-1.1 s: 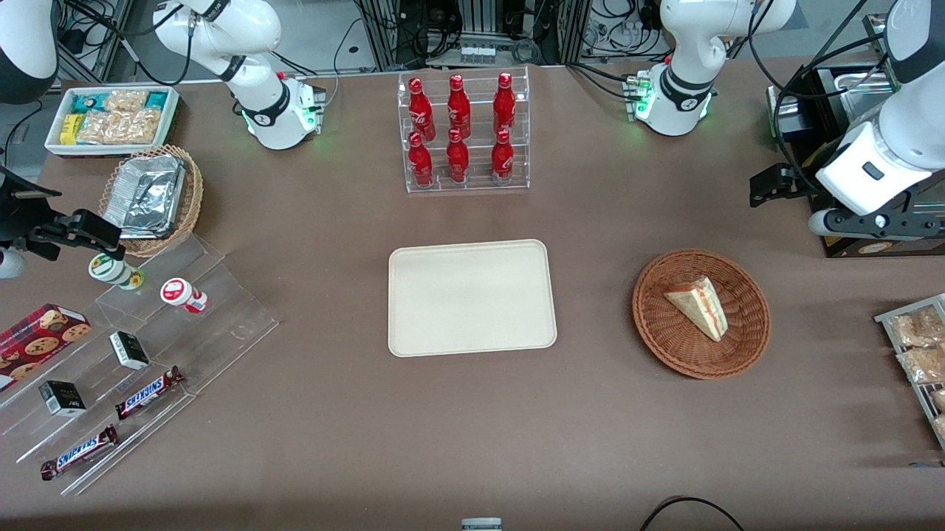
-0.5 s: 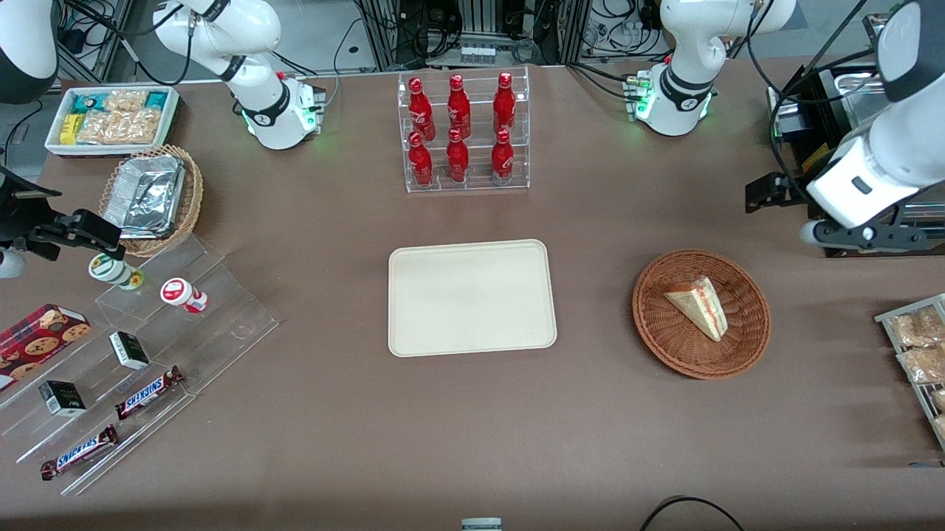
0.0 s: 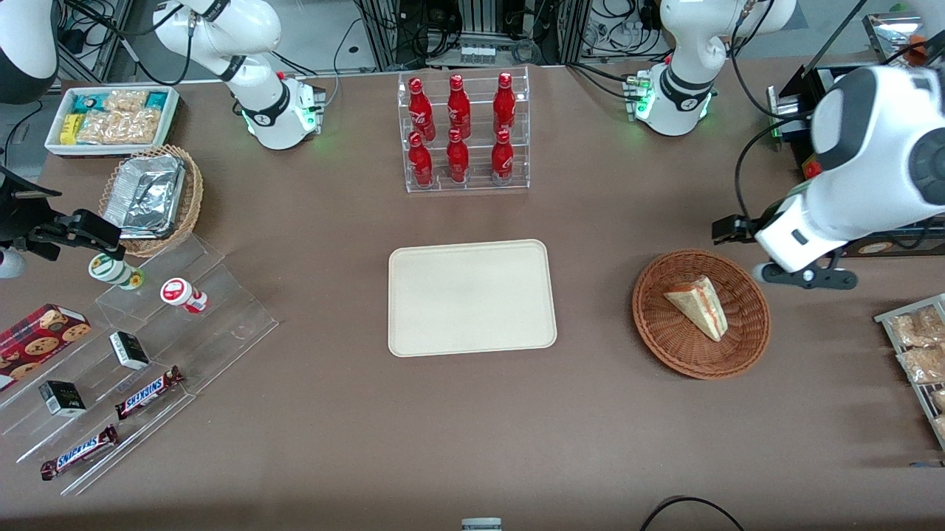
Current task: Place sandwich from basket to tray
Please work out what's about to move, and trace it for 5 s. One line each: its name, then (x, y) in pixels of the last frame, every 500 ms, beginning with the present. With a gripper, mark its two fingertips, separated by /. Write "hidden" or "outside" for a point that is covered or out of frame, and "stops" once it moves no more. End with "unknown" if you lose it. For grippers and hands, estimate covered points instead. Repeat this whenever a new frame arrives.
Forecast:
triangular sandwich: (698, 305) (698, 305) (698, 305) (698, 305) (698, 305) (698, 305) (698, 306) (698, 307) (633, 295) (556, 290) (499, 290)
gripper: (718, 240)/(769, 245) (690, 266)/(737, 270) (680, 286)/(719, 275) (683, 292)/(716, 270) (689, 301)/(720, 278) (685, 306)/(712, 281) (689, 307)/(705, 290) (699, 300)/(705, 293) (631, 282)/(637, 279) (541, 264)/(547, 262) (493, 271)/(499, 270)

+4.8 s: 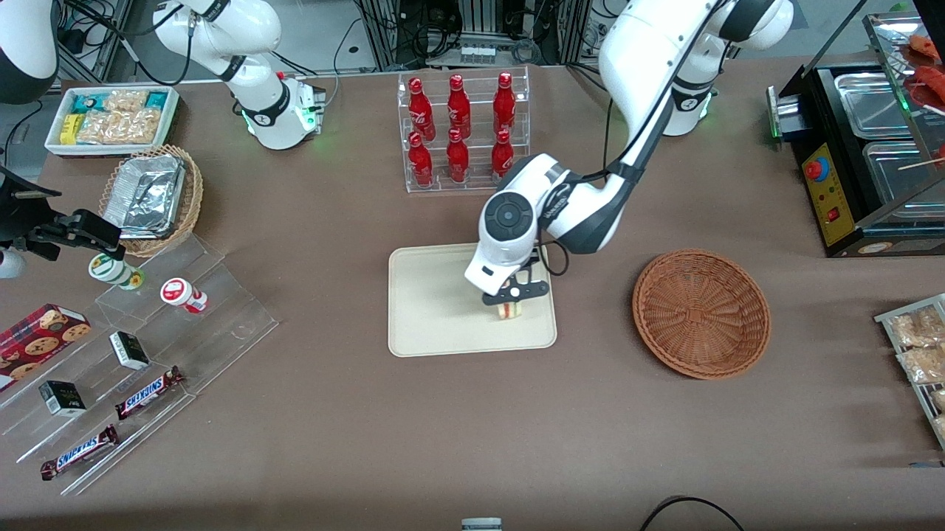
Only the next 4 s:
triangular sandwich: (506, 289) (482, 291) stops
gripper: (504, 271)/(510, 270) (480, 275)/(486, 274) (475, 278)/(481, 277) (470, 280)/(487, 277) (458, 279)/(497, 271) (472, 266)/(517, 259) (531, 269)/(580, 265) (618, 262)/(670, 262) (714, 239)/(768, 240)

